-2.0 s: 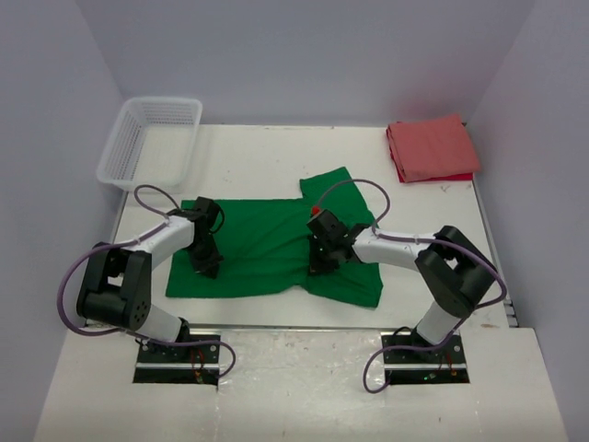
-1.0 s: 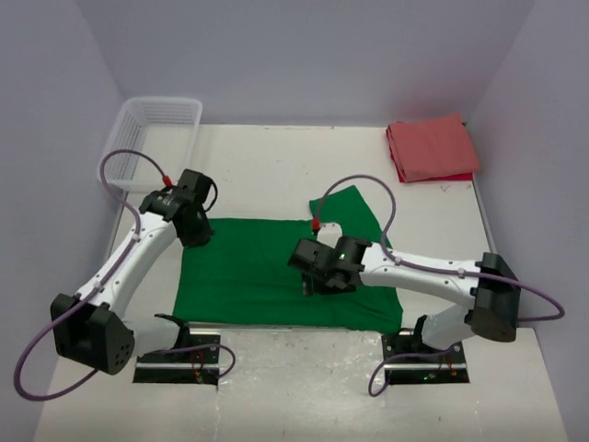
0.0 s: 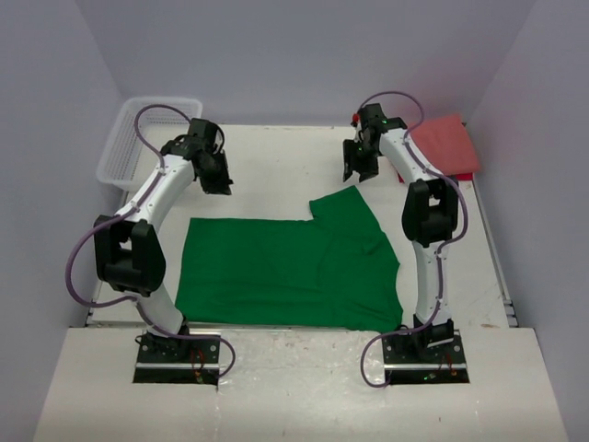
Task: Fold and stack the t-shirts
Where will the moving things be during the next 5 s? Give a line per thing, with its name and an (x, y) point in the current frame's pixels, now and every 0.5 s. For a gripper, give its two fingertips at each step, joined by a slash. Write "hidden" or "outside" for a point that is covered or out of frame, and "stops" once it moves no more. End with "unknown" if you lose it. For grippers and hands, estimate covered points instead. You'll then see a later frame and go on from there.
robot's left gripper: (230, 192)/(230, 192) (238, 187)/(238, 187) (246, 186)/(246, 186) (250, 181)/(250, 181) (250, 186)/(250, 186) (248, 196)/(248, 196) (244, 193)/(244, 193) (244, 199)/(244, 199) (245, 203)/(245, 203) stops
robot's right gripper: (346, 180)/(359, 181) (345, 183)/(363, 184) (350, 187)/(368, 194) (341, 195)/(355, 204) (351, 200)/(351, 200) (342, 196)/(342, 196) (340, 244)/(342, 245) (337, 236)/(347, 236) (327, 238)/(343, 237) (324, 233)/(334, 232) (333, 241)/(339, 240)

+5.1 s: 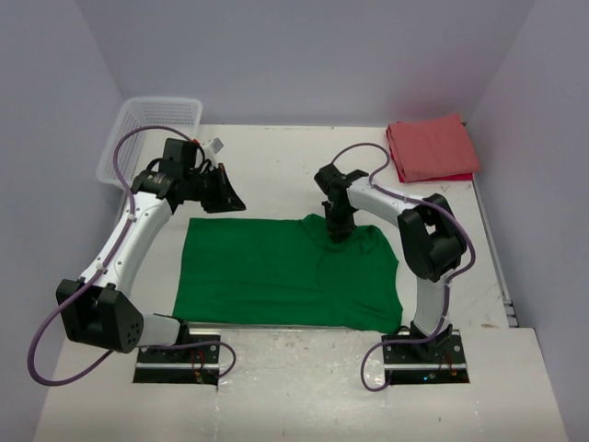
green t-shirt: (290, 274) (290, 274) (290, 273) (290, 273) (290, 273) (290, 273) (290, 271) (291, 264) (291, 258) (292, 256) (293, 253)
robot's left gripper: (245, 207)/(245, 207) (239, 210)/(239, 210) (210, 220)/(215, 217) (188, 210)/(193, 208) (184, 216)/(191, 213) (188, 227)/(195, 224) (194, 224)/(194, 224) (194, 213)/(194, 213) (188, 204)/(188, 204) (193, 211)/(193, 211) (195, 204)/(195, 204)
robot's right gripper: (336, 242)/(338, 241) (338, 235)/(338, 235) (340, 216)/(340, 216) (339, 213)/(339, 213) (340, 213)/(340, 213) (341, 215)/(341, 215) (343, 218)/(343, 218) (360, 208)/(360, 208) (374, 184)/(374, 184) (368, 159)/(368, 159) (369, 160)/(369, 160)

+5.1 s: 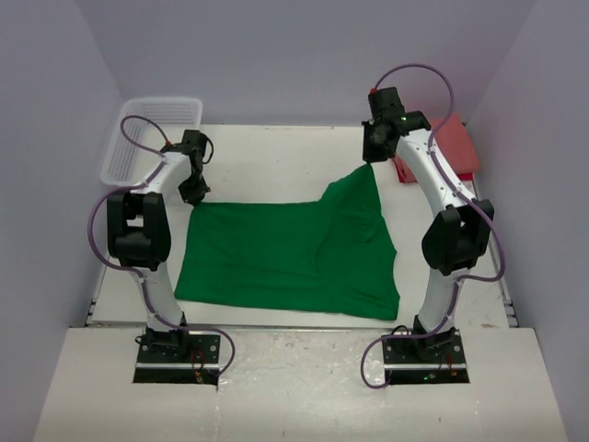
green t-shirt: (293, 252) (289, 263) (289, 271) (289, 273) (289, 274) (290, 271) stops
robot's left gripper: (195, 205)/(195, 205) (191, 222)/(191, 222) (184, 232)/(184, 232) (184, 240)/(184, 240) (184, 246)/(184, 246) (190, 218)/(192, 217) (195, 206)/(197, 206) (192, 210)/(199, 209) (193, 220)/(201, 218) (196, 229)/(196, 229) (198, 252)/(198, 252)
robot's right gripper: (370, 160)/(370, 160) (370, 211)/(370, 211) (375, 239)/(375, 239) (387, 252)/(387, 252) (386, 258)/(386, 258) (376, 224)/(376, 224) (381, 203)/(381, 203) (378, 205)/(378, 205) stops

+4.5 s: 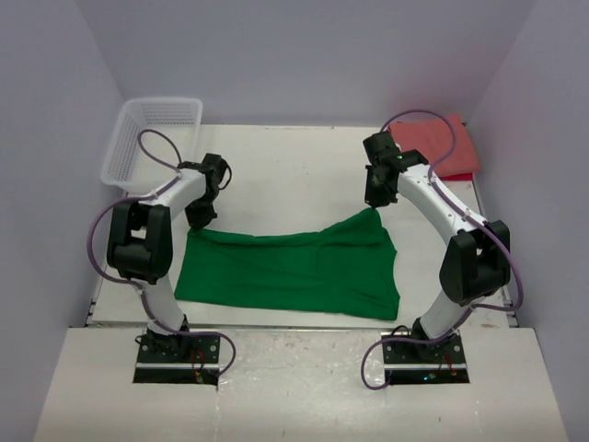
robot's left gripper: (195, 230)/(195, 230) (198, 253)/(198, 253) (187, 247)/(195, 243) (198, 242)/(198, 242) (203, 262)/(203, 262) (195, 239)/(203, 236) (184, 249)/(193, 245) (188, 253)/(201, 247) (192, 251)/(194, 250) (184, 229)/(184, 229) (185, 211)/(185, 211)
robot's right gripper: (375, 205)/(375, 205) (374, 205)/(374, 205) (374, 205)/(374, 205) (373, 205)/(373, 205) (372, 204)/(372, 204) (372, 207)/(372, 207) (370, 207)/(370, 207) (369, 206)/(369, 206) (368, 206)/(368, 206) (371, 207)/(371, 207) (374, 188)/(374, 188)

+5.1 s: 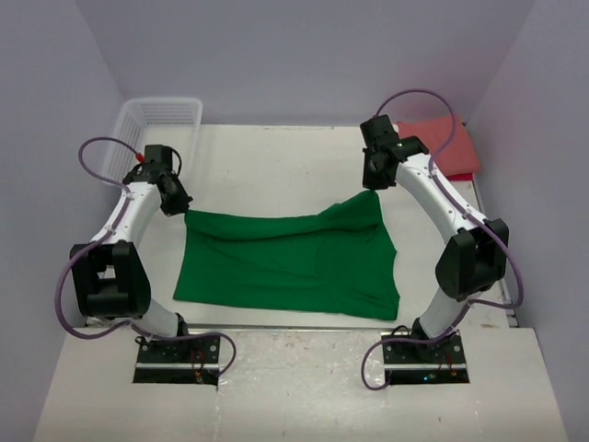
green t-shirt: (291, 260) (291, 255) (291, 254) (289, 262) (289, 272) stops
robot's left gripper: (185, 210)/(185, 210) (187, 200)/(187, 200) (189, 198)/(189, 198) (188, 213)/(188, 213) (180, 248)/(180, 248) (178, 250)/(178, 250) (179, 261)/(179, 261) (161, 240)/(169, 236) (206, 233)/(206, 233) (202, 239)/(202, 239) (197, 244)/(197, 244)
robot's right gripper: (374, 187)/(374, 187) (378, 176)/(378, 176) (375, 172)/(375, 172) (375, 205)/(375, 205) (381, 244)/(381, 244) (383, 261)/(383, 261) (381, 272)/(381, 272) (370, 258)/(383, 260) (358, 238)/(358, 238) (362, 238)/(362, 238) (359, 243)/(359, 243)

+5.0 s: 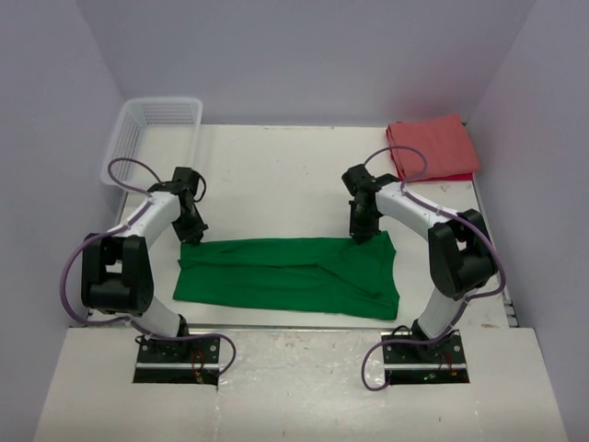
green t-shirt: (289, 275) (289, 275) (284, 272) (282, 271) (282, 271) (282, 271) (282, 271) (282, 271) (282, 271) (282, 271) (275, 266)
robot's left gripper: (197, 243)/(197, 243) (199, 252)/(199, 252) (194, 236)/(194, 236) (192, 228)/(192, 228) (195, 221)/(195, 221) (196, 223)/(196, 223) (196, 227)/(196, 227) (196, 233)/(196, 233) (210, 233)/(210, 233) (225, 230)/(225, 230) (220, 227)/(220, 227)
robot's right gripper: (359, 242)/(359, 242) (359, 240)/(359, 240) (356, 246)/(356, 246) (345, 248)/(345, 248) (322, 241)/(333, 241) (323, 254)/(333, 254) (328, 259)/(328, 259) (315, 291)/(326, 288) (339, 256)/(339, 256) (340, 265)/(340, 265) (332, 258)/(332, 258)

